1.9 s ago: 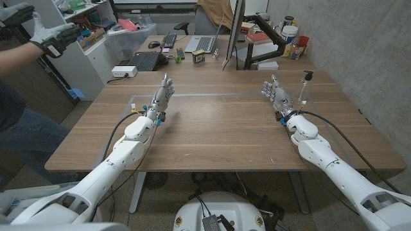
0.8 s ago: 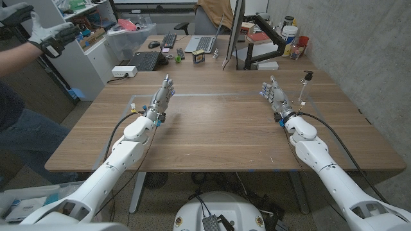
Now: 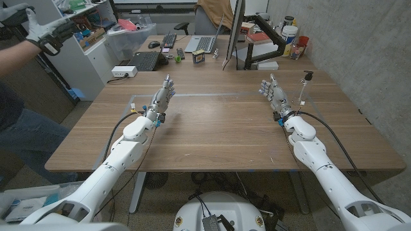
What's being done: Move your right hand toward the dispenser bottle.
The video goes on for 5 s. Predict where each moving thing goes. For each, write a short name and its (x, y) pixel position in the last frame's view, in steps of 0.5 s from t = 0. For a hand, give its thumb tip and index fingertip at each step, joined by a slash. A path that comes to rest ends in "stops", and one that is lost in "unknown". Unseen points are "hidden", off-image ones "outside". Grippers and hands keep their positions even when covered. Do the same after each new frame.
right robot hand: (271, 74)/(263, 81) (272, 72)/(264, 79) (273, 69)/(264, 74) (273, 66)/(264, 72) (273, 63)/(264, 69) (273, 61)/(265, 67) (275, 58)/(266, 64) (276, 56)/(268, 61) (278, 54)/(270, 58) (279, 51)/(272, 54) (280, 49)/(273, 52)
gloved human hand on the right: (28, 8)/(67, 19) (25, 6)/(66, 15) (20, 1)/(63, 9) (19, 1)/(60, 7) (18, 0)/(58, 4) (16, 0)/(57, 1) stops

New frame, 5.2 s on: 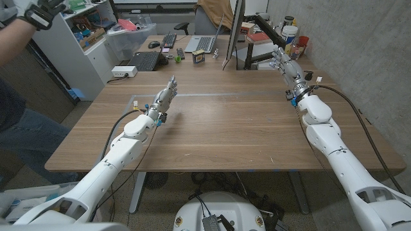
right robot hand: (281, 47)/(274, 52) (279, 46)/(275, 47) (279, 42)/(277, 46) (281, 39)/(280, 44) (282, 38)/(283, 42) (281, 39)/(284, 38) (280, 40)/(283, 35) stops

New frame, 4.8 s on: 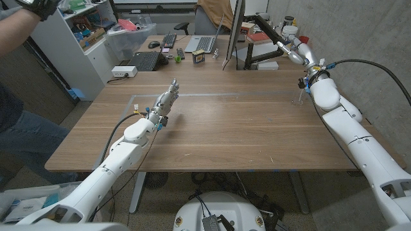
right robot hand: (278, 42)/(283, 35) (278, 43)/(283, 37) (278, 43)/(284, 38) (278, 44)/(284, 38) (279, 45)/(286, 38) (281, 47)/(290, 39) (284, 49)/(294, 40) (287, 50)/(296, 42) (289, 52)/(298, 45) (291, 54)/(299, 47) (292, 56)/(302, 50)
gloved human hand on the right: outside outside outside outside outside outside outside (58, 0)/(85, 0) (62, 0)/(89, 0) (66, 0)/(92, 0) (70, 0)/(96, 0)

